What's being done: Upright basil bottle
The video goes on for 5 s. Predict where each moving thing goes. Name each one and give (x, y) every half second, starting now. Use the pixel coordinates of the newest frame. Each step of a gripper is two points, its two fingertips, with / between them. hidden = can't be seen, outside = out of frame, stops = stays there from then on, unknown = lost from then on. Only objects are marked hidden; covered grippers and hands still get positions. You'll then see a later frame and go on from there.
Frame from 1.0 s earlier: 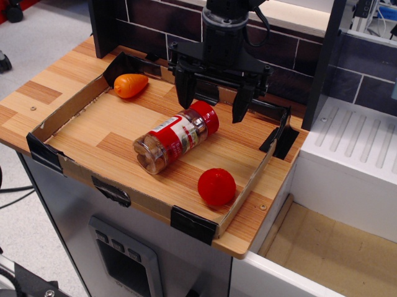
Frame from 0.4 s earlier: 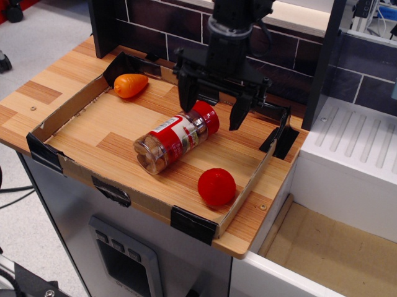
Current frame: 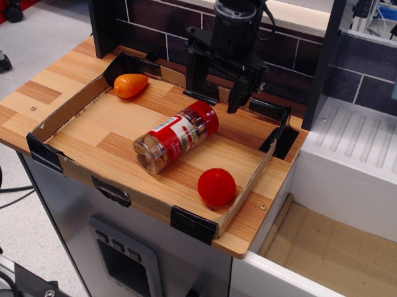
basil bottle with red cap: (176, 137) (176, 137) (176, 137) (174, 136) (174, 137) (174, 125) (180, 109) (207, 89) (219, 93) (219, 91) (226, 92)
black robot gripper: (192, 93)/(231, 113) (194, 94)/(226, 119) (192, 97)/(224, 124) (187, 108)/(219, 136) (187, 112)/(218, 142) (188, 97)/(218, 123) (190, 77)/(218, 101) (187, 59)/(217, 83) (180, 57)/(210, 82) (189, 47)/(224, 70) (194, 28)/(232, 48)

